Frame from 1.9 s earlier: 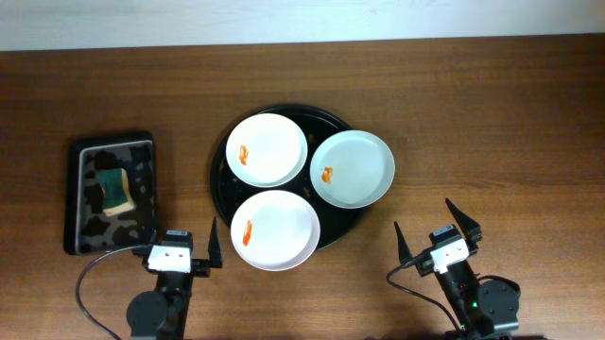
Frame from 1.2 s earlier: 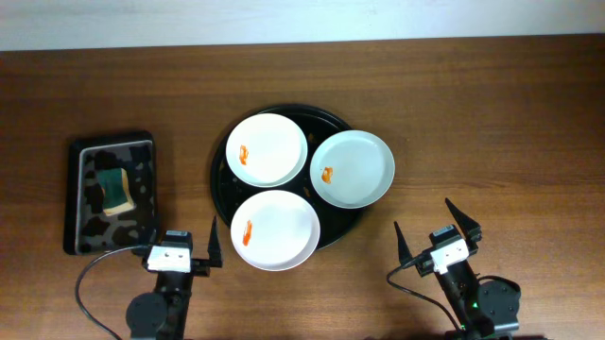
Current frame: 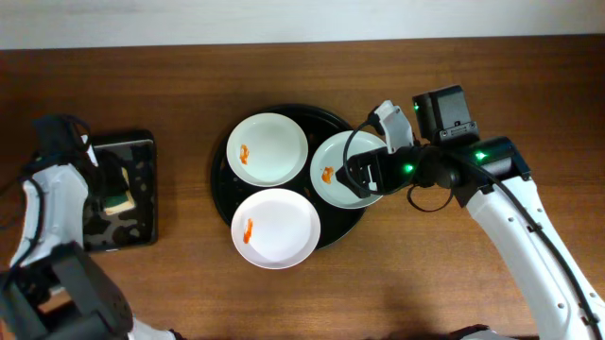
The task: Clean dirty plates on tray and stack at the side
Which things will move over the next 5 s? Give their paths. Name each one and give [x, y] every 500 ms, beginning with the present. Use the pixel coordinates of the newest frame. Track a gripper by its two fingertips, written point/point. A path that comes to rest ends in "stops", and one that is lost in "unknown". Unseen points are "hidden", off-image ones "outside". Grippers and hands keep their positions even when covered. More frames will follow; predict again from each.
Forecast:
green and yellow sponge: [115, 191] [116, 191] [124, 191] [212, 158] [248, 144] [256, 153] [254, 158] [244, 156] stops
cream white plate: [267, 149] [267, 149] [267, 149] [267, 149] [267, 149] [267, 153] [268, 156] [268, 156] [270, 155] [281, 149] [298, 141]
pale blue plate: [353, 169] [353, 169] [353, 169] [353, 169] [352, 173] [352, 176] [352, 176] [351, 177] [352, 182] [354, 188] [356, 191]
robot's left gripper: [84, 199]/[113, 186] [112, 191]/[112, 191] [122, 191]/[122, 191] [234, 127]/[234, 127] [247, 140]/[247, 140] [260, 158]/[260, 158] [259, 159]/[259, 159] [230, 152]/[230, 152] [236, 148]/[236, 148] stops
robot's right gripper: [339, 177]/[376, 164] [340, 178]/[377, 167] [338, 172]/[375, 161] [295, 158]/[316, 158] [299, 150]/[310, 149] [304, 152]/[304, 152] [303, 149]/[303, 149] [307, 151]/[307, 151] [313, 134]/[324, 131] [304, 152]/[304, 152] [352, 128]/[353, 128]

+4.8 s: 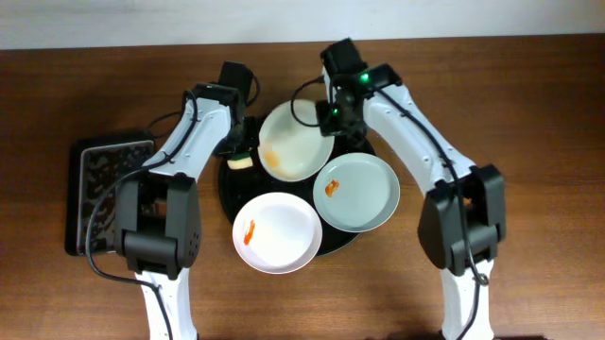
green and yellow sponge: [240, 153] [242, 154] [243, 156] [244, 157] [244, 158] [244, 160] [170, 156] [145, 171] [137, 187] [256, 163] [330, 153]
cream white plate: [296, 141] [300, 141] [305, 141] [360, 123] [456, 152] [474, 161] stops
robot's left gripper: [236, 148]/[238, 147] [232, 147]/[239, 146] [209, 133]/[226, 130] [209, 133]/[226, 130] [214, 132]/[231, 129] [233, 140]/[254, 144] [192, 141]/[192, 141] [119, 183]/[141, 179] [129, 181]/[144, 178] [167, 127]/[167, 127] [352, 163]/[352, 163]
robot's right gripper: [333, 125]/[333, 125] [344, 115]/[344, 115] [342, 106]/[342, 106] [389, 116]/[389, 116] [512, 187]/[513, 188] [395, 150]/[423, 152] [393, 154]/[422, 156] [399, 167]/[424, 170] [387, 188]/[410, 192] [391, 178]/[419, 182] [389, 190]/[399, 192]

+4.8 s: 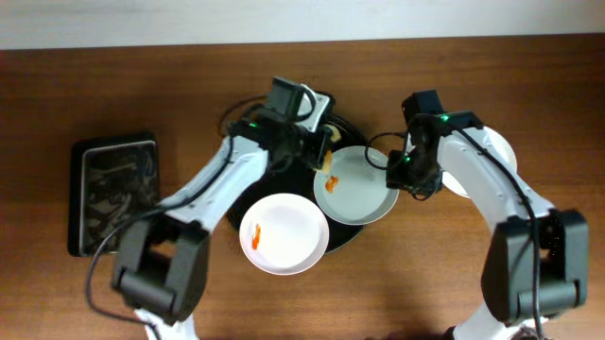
green and yellow sponge: [327, 148] [335, 161] [343, 173] [347, 182] [341, 181] [335, 170] hidden [302, 152] [301, 149] [203, 157] [134, 187]
pale blue plate: [356, 185] [357, 184] [357, 182] [365, 182] [365, 185] [369, 176] [374, 155] [379, 159] [431, 160] [465, 155] [466, 157]
pinkish white plate: [284, 234] [279, 233] [274, 231] stops
robot's left gripper: [330, 143]/[330, 143] [356, 172]/[356, 172] [351, 172]/[351, 172] [350, 172]/[350, 172] [337, 170]/[337, 170] [295, 145]/[295, 145] [307, 143]/[308, 143] [307, 143]/[307, 143] [307, 145]/[307, 145] [244, 130]/[245, 130] [113, 199]/[132, 192]
robot's right gripper: [389, 188]/[406, 192] [384, 191]/[394, 194] [380, 189]/[382, 189] [402, 188]/[402, 188] [405, 184]/[405, 184] [424, 165]/[424, 165] [397, 136]/[397, 136] [394, 133]/[394, 132] [528, 157]/[528, 157] [420, 132]/[450, 136] [310, 215]/[333, 210]

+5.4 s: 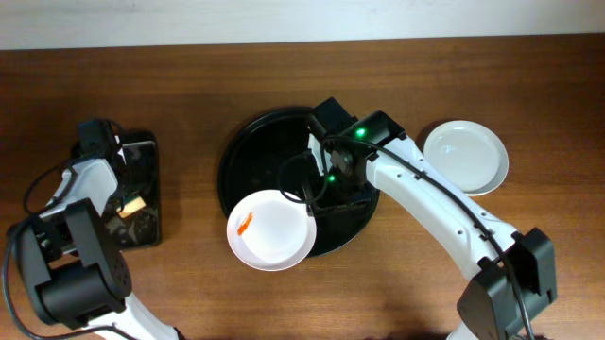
green and yellow sponge: [130, 198] [136, 208] [138, 206] [140, 205] [141, 205] [142, 205] [157, 188] [194, 144] [246, 166] [286, 181] [277, 172]
pinkish white plate: [271, 230] [271, 230] [271, 230] [287, 215] [302, 202] [309, 194] [309, 191] [313, 190] [313, 190] [317, 187] [335, 175]
rectangular soapy water tray: [114, 193] [118, 197] [120, 198] [120, 198] [120, 198] [120, 198] [120, 200] stops
robot's left gripper: [121, 189]/[121, 189] [131, 211]/[140, 207] [126, 203]/[143, 195] [128, 202]/[145, 194] [131, 202]/[150, 192] [131, 202]/[150, 192] [137, 200]/[138, 199] [193, 145]/[193, 145] [308, 189]/[308, 189] [272, 176]/[272, 176] [253, 153]/[256, 153]
robot's right gripper: [309, 214]/[332, 209] [309, 215]/[332, 209] [292, 257]/[312, 259] [322, 227]/[322, 227] [342, 186]/[361, 177] [347, 190]/[348, 190] [348, 190]/[348, 190] [354, 189]/[354, 189] [355, 189]/[355, 189] [355, 192]/[355, 192] [393, 137]/[393, 137]

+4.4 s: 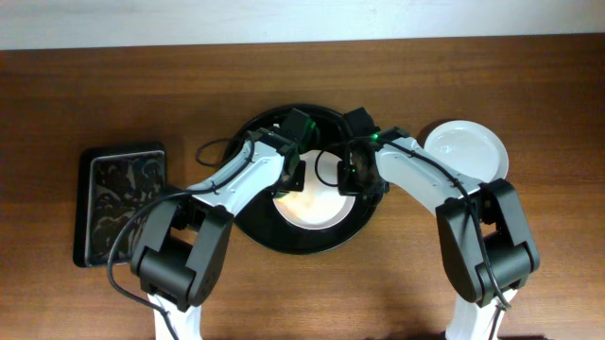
green and yellow sponge: [288, 183] [279, 174] [269, 165] [262, 158] [263, 157] [170, 183] [118, 201] [125, 203] stops
pinkish white plate: [313, 190] [331, 178] [349, 166] [384, 150] [449, 149] [466, 157] stops
robot's left gripper: [277, 183]/[277, 183] [253, 153]/[254, 153] [257, 154]/[261, 154] [257, 154]/[261, 154] [257, 154]/[261, 154] [120, 150]/[121, 150] [104, 205]/[134, 194] [59, 170]/[119, 152] [63, 170]/[121, 151] [65, 171]/[123, 152] [98, 166]/[162, 159]
robot's right gripper: [355, 191]/[355, 191] [390, 150]/[390, 150] [376, 127]/[376, 127] [427, 135]/[427, 135] [498, 167]/[511, 175] [403, 134]/[430, 136] [402, 132]/[430, 134] [377, 163]/[428, 142] [466, 200]/[534, 192] [429, 208]/[481, 206] [429, 208]/[480, 206]

